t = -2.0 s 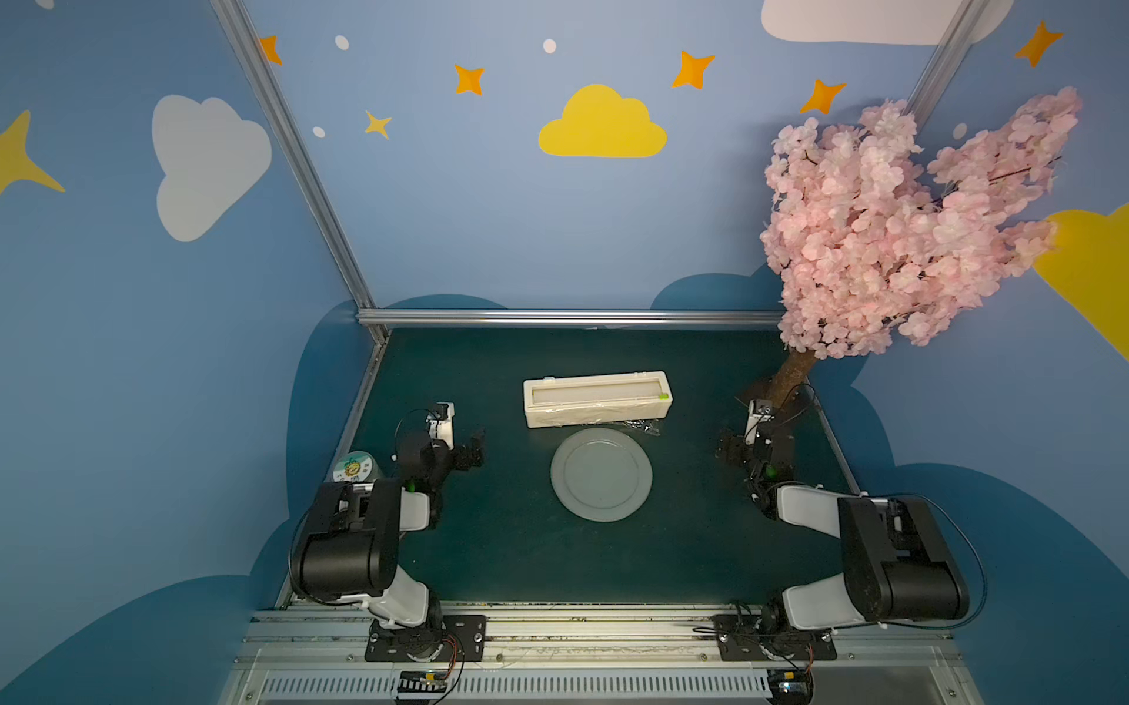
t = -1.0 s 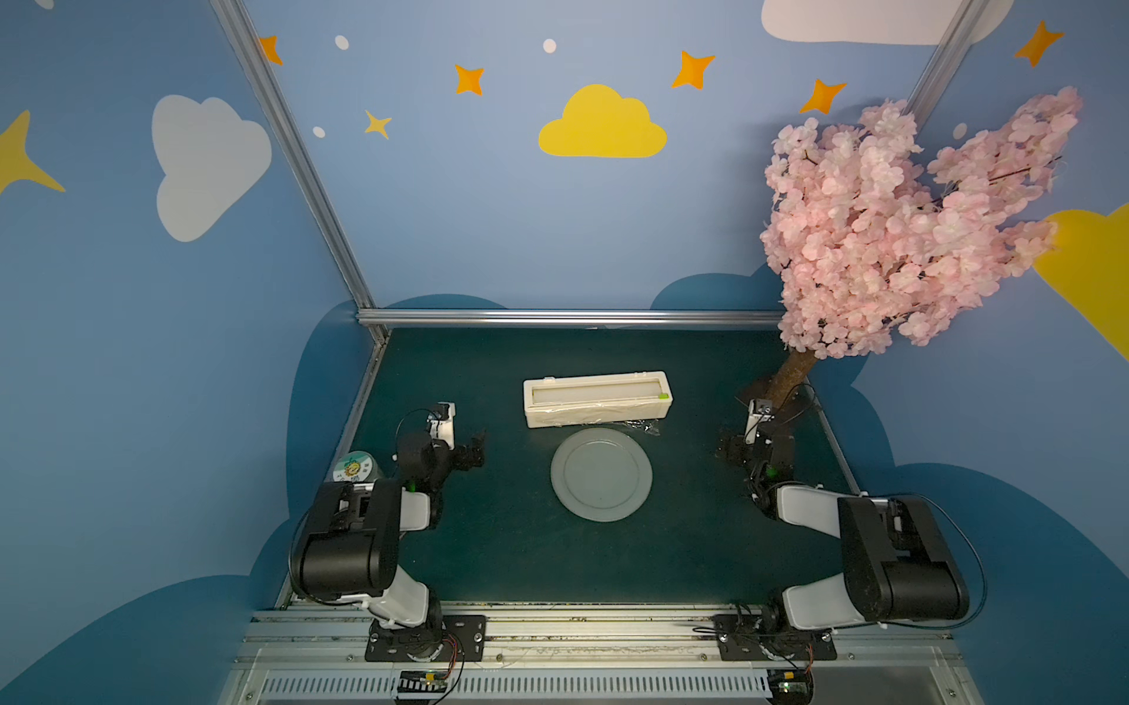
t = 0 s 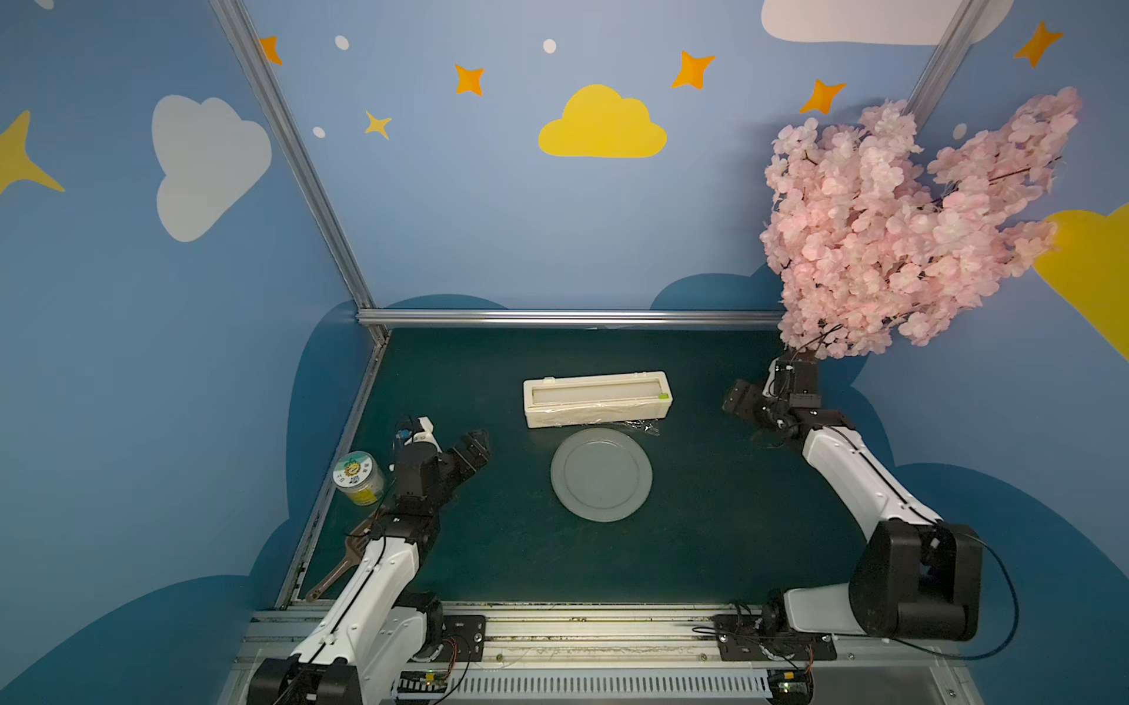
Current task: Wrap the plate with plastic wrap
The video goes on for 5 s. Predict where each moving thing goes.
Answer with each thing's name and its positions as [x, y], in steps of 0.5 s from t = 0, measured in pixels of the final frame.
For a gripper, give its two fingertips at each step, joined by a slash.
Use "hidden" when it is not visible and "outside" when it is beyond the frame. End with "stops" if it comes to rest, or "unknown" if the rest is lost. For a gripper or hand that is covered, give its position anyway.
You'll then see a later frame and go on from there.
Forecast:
clear plastic wrap sheet: [602, 419] [602, 419] [602, 419] [602, 418] [602, 418] [601, 417] [599, 413] [597, 411] [595, 408] [596, 380] [596, 358]
robot's left gripper: [455, 453]/[485, 432] [465, 455]/[493, 431] [529, 447]/[549, 429] [532, 420]/[550, 403] [530, 424]/[543, 413] [539, 429]/[549, 421] [543, 415]/[550, 410] [546, 404]/[546, 404] [543, 412]/[543, 411] [540, 374]/[540, 374] [538, 340]/[538, 340]
robot's right gripper: [727, 393]/[766, 411] [706, 412]/[737, 434] [670, 412]/[690, 432] [648, 396]/[666, 412] [650, 399]/[669, 410] [654, 421]/[669, 428] [644, 426]/[660, 433] [635, 422]/[645, 426] [640, 420]/[640, 420] [649, 372]/[649, 372] [653, 342]/[653, 342]

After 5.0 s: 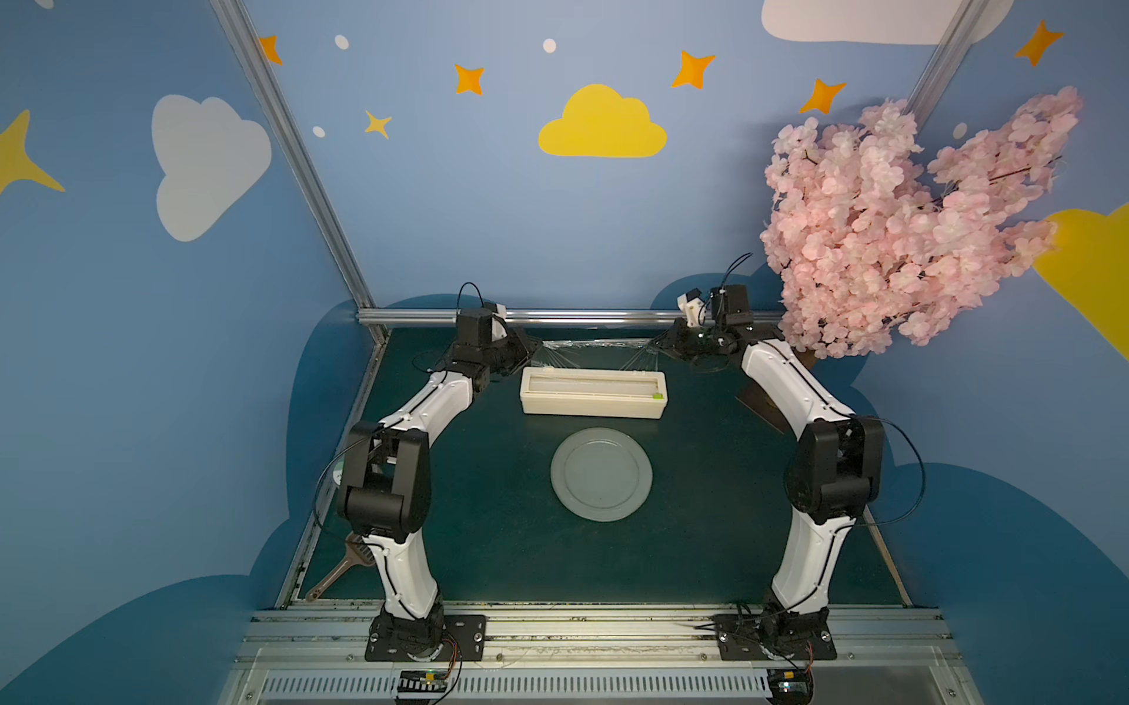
clear plastic wrap sheet: [596, 358] [596, 350] [596, 346] [598, 338] [598, 354] [599, 407] [602, 446] [600, 460] stops
robot's left gripper: [538, 340]/[538, 340] [536, 318]/[537, 318] [536, 315]/[536, 314] [535, 299]/[535, 299] [537, 329]/[537, 329] [536, 423]/[536, 423] [545, 488]/[546, 488] [544, 512]/[544, 512] [544, 519]/[545, 519] [545, 510]/[546, 510] [516, 514]/[533, 507]
robot's right gripper: [653, 342]/[653, 342] [656, 320]/[656, 320] [658, 315]/[658, 315] [666, 303]/[666, 303] [669, 330]/[669, 330] [668, 429]/[668, 429] [674, 482]/[674, 482] [674, 517]/[674, 517] [669, 523]/[669, 523] [663, 517]/[663, 517] [662, 508]/[683, 515]

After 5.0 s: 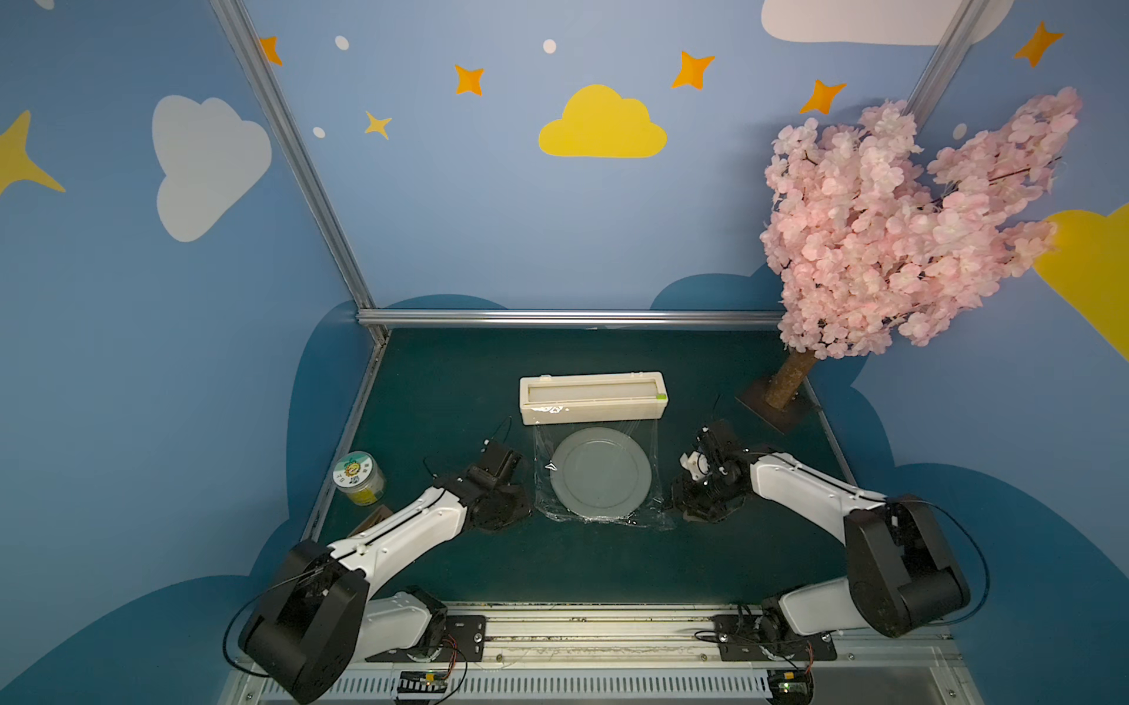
gray round plate: [602, 474] [602, 474] [599, 472] [598, 467] [599, 459] [597, 450] [589, 439] stops
clear plastic wrap sheet: [600, 467] [600, 467] [597, 465] [596, 461] [596, 454] [595, 447] [589, 438] stops
robot's left gripper: [514, 512]/[532, 505] [541, 498]/[558, 488] [555, 502]/[570, 491] [565, 496]/[578, 485] [555, 493]/[572, 478] [553, 478]/[566, 462] [559, 469]/[567, 458] [567, 464]/[569, 461] stops
robot's right gripper: [663, 508]/[684, 515] [645, 502]/[664, 513] [629, 495]/[644, 510] [619, 485]/[624, 493] [622, 474]/[623, 475] [624, 463]/[625, 465] [617, 452]/[618, 454] [610, 457]/[611, 459] [611, 455]/[615, 465] [615, 457]/[621, 480] [596, 457]/[598, 468]

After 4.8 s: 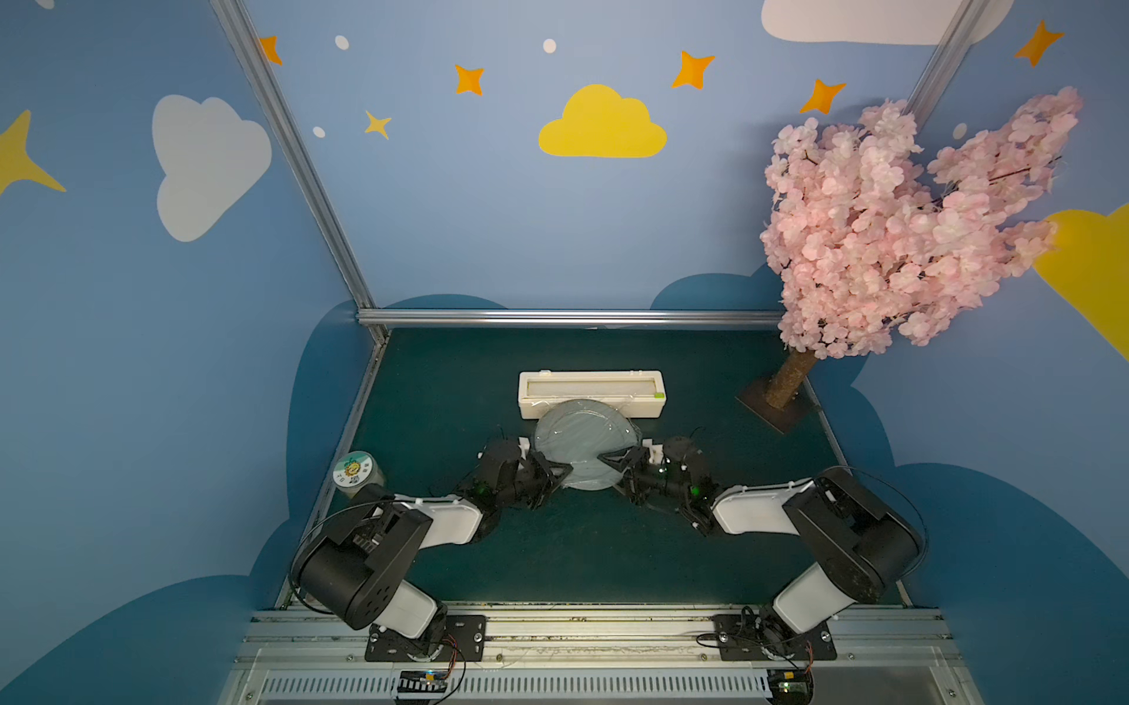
robot's left gripper: [570, 469]/[571, 468] [568, 463]/[569, 462] [564, 471]/[566, 470] [568, 475]/[569, 474] [568, 474]/[574, 464] [562, 488]/[570, 476] [568, 486]/[569, 484] [565, 484]/[566, 482] [565, 490]/[566, 488] [564, 494]/[565, 492] [555, 503]/[564, 493]

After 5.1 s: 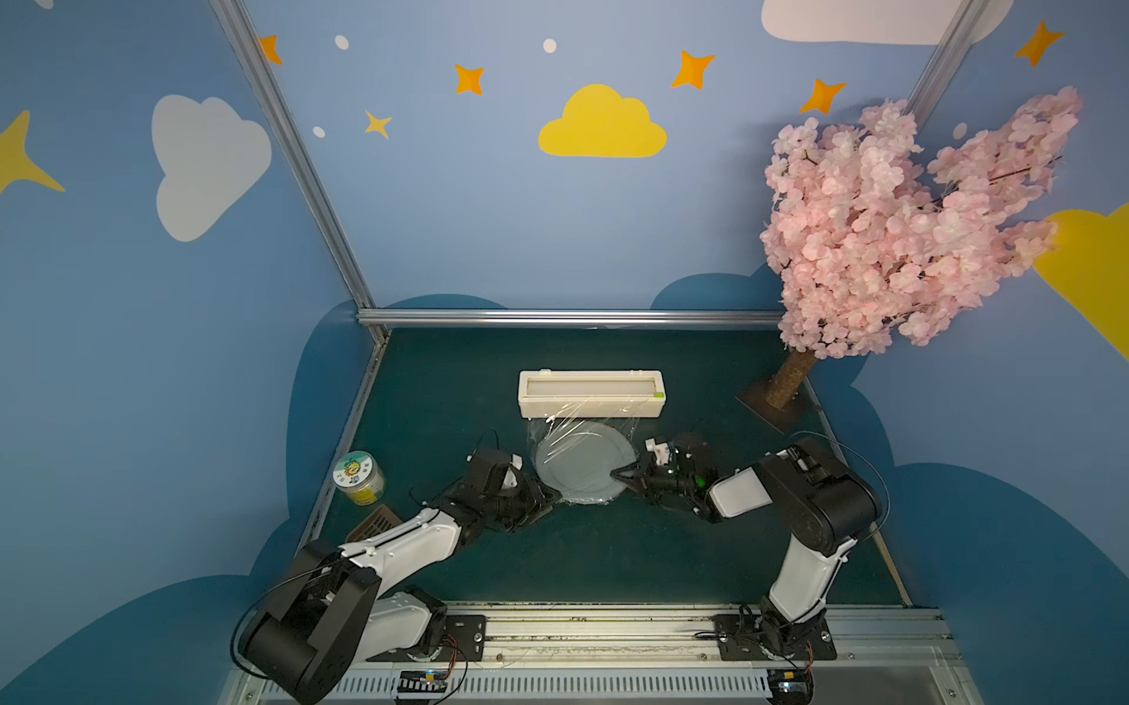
robot's left gripper: [552, 505]/[560, 495] [543, 496]/[551, 486] [544, 493]/[551, 483] [526, 451]/[534, 441] [504, 395]/[516, 376] [515, 399]/[527, 380] [518, 396]/[531, 379] stops
robot's right gripper: [612, 474]/[613, 475] [618, 479]/[618, 480] [621, 489]/[623, 493] [640, 468]/[657, 482] [648, 375]/[672, 383] [638, 399]/[663, 401] [641, 396]/[667, 396] [638, 397]/[664, 396] [624, 394]/[649, 391] [630, 392]/[655, 390] [635, 393]/[663, 391]

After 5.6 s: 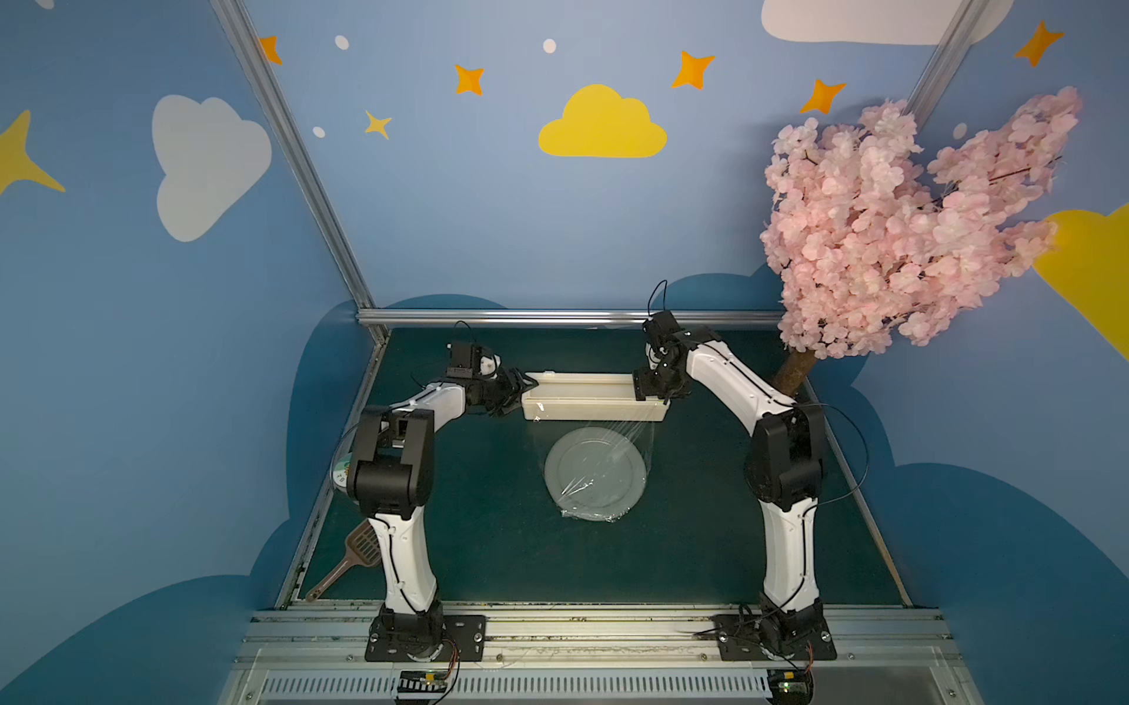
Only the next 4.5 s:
robot's right gripper: [640, 395]/[669, 394] [638, 401]/[667, 400] [628, 396]/[656, 395] [633, 395]/[662, 393] [635, 399]/[663, 397] [625, 399]/[653, 399] [610, 400]/[638, 400] [559, 406]/[585, 405] [535, 413]/[560, 415] [628, 383]/[654, 390]

